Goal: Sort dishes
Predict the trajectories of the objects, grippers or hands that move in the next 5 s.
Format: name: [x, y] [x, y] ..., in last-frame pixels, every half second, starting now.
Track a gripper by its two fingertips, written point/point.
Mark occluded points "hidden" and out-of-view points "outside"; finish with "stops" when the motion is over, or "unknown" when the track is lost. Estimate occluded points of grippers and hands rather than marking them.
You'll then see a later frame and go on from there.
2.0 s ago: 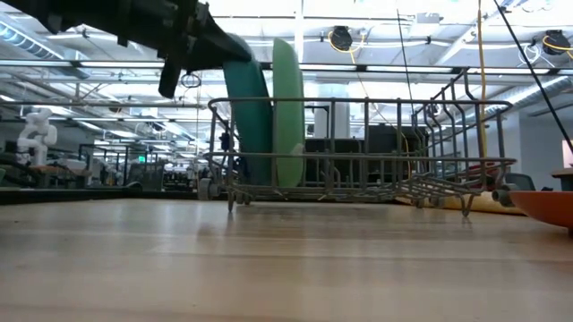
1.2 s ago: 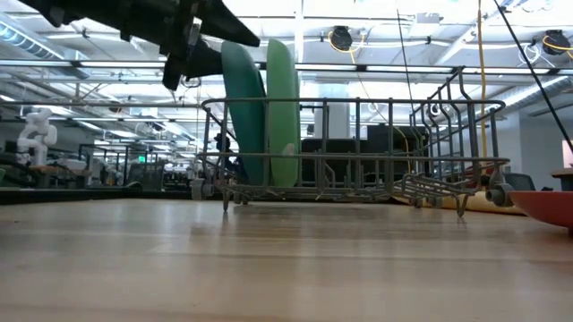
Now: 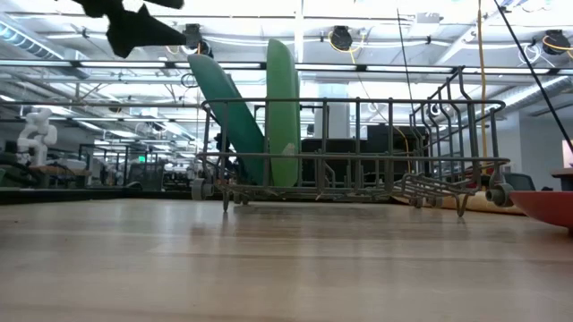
dark green plate: hidden hidden hidden [2, 184] [23, 180] [62, 49] [22, 13] hidden hidden hidden hidden
robot's left gripper: [189, 41]/[186, 6] [59, 96]/[13, 35] outside outside [20, 196]/[15, 195] [167, 61]/[166, 60] outside outside outside outside outside

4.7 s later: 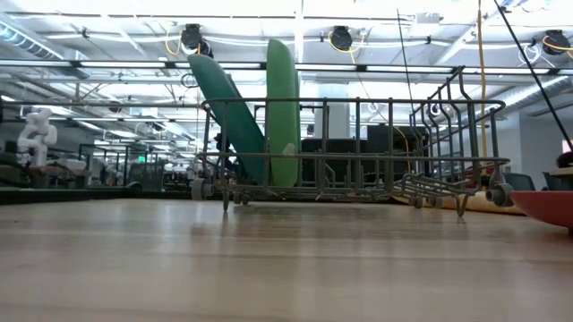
light green plate: [283, 115] [283, 115] [283, 115] [279, 116] [274, 117] [267, 120] [261, 124] stops
dark green plate: hidden hidden [376, 2] [371, 21] [364, 45] [360, 59] [360, 56] [359, 46] [358, 39] [357, 32] [358, 22]
robot's left gripper: outside outside outside outside outside [324, 8]/[325, 9] [328, 1]/[328, 1] outside outside/[294, 1] outside outside
robot's right gripper: outside outside outside outside outside outside [355, 0]/[358, 1] [361, 0]/[361, 0] [369, 4]/[369, 4] outside outside

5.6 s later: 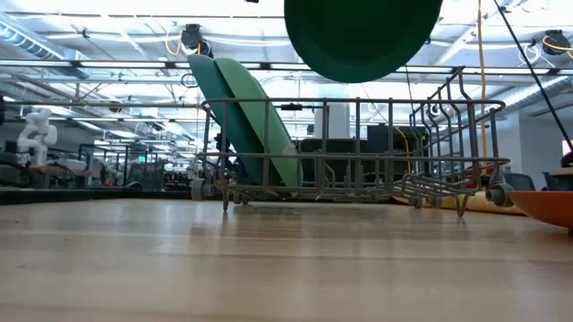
dark green plate: [363, 9] [360, 10] [349, 8] [339, 6] [330, 3] [325, 1] [314, 3] [318, 48] [320, 94] [306, 102] [302, 115]
robot's left gripper: outside outside outside outside outside outside outside outside [322, 37]/[322, 36] [310, 41]/[311, 40] [312, 61]/[313, 60]

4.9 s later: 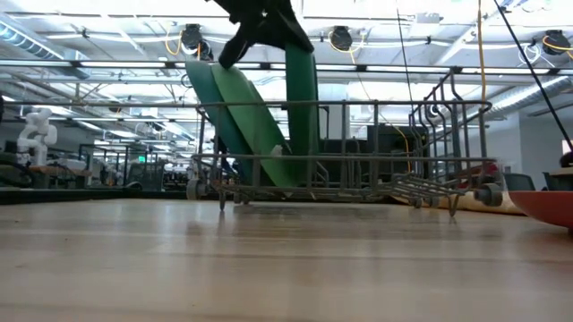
dark green plate: [303, 115] [300, 119] [299, 120] [298, 120] [295, 121] [280, 131] stops
robot's left gripper: [310, 53]/[311, 52] [309, 76]/[314, 70] [296, 81]/[306, 72] [285, 75]/[294, 66] [272, 44]/[279, 36] outside [230, 10]/[236, 5] [238, 12]/[244, 7] outside stops
robot's right gripper: outside outside outside [358, 12]/[368, 4] [355, 13]/[364, 7] [315, 35]/[317, 37] [416, 55]/[399, 71] outside outside outside outside

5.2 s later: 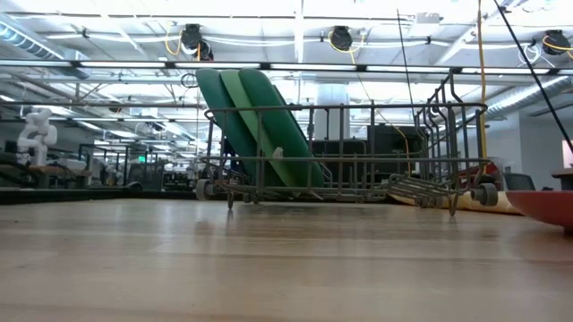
teal plate: [235, 128] [235, 128] [235, 128] [235, 128] [235, 128] [235, 128] [235, 128] [235, 128] [235, 128] [227, 129] [198, 132]
light green plate: [261, 131] [261, 131] [261, 131] [261, 131] [261, 131] [261, 131] [261, 131] [261, 131] [261, 131] [252, 132] [221, 134]
dark green plate: [280, 131] [280, 131] [280, 131] [280, 131] [280, 131] [280, 131] [280, 131] [280, 131] [280, 131] [271, 132] [239, 134]
small black plate: hidden hidden [462, 2] hidden hidden hidden hidden [359, 10] [349, 51] [335, 96] [307, 115]
gray wire dish rack: [346, 154] [346, 154] [346, 154] [346, 154] [346, 154] [346, 154] [346, 154] [346, 154] [346, 154] [335, 154] [285, 157]
robot's left gripper: outside outside outside outside outside outside outside [333, 3]/[332, 6] [348, 9]/[349, 6] [336, 63]/[338, 60] [314, 85]/[317, 83]

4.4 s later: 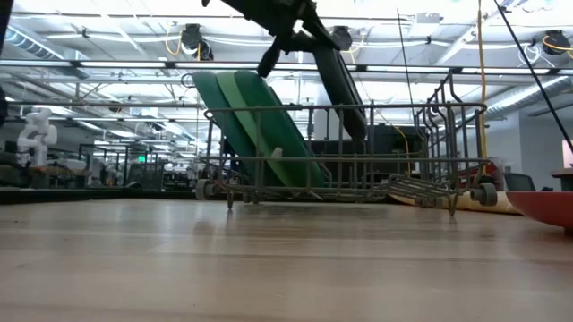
teal plate: [233, 129] [204, 132] [198, 132] stops
light green plate: [258, 131] [227, 134] [221, 134] stops
dark green plate: [278, 131] [245, 134] [239, 134] stops
small black plate: [341, 92] [313, 111] [296, 125] [295, 134] [296, 137] [296, 138] [296, 138] [293, 138] [282, 143] [272, 148] [272, 148]
gray wire dish rack: [346, 154] [295, 157] [285, 157] stops
robot's left gripper: [335, 55]/[337, 52] [315, 88]/[318, 87] [303, 86]/[307, 84] [301, 90]/[308, 87] [291, 88]/[308, 81] [287, 50]/[302, 43] outside outside outside [200, 5]/[210, 5] [204, 3]/[215, 1]
robot's right gripper: outside outside outside outside outside outside [328, 34]/[329, 35] [314, 102]/[314, 102] [276, 102]/[276, 102] [358, 36]/[358, 36] [507, 53]/[507, 53]

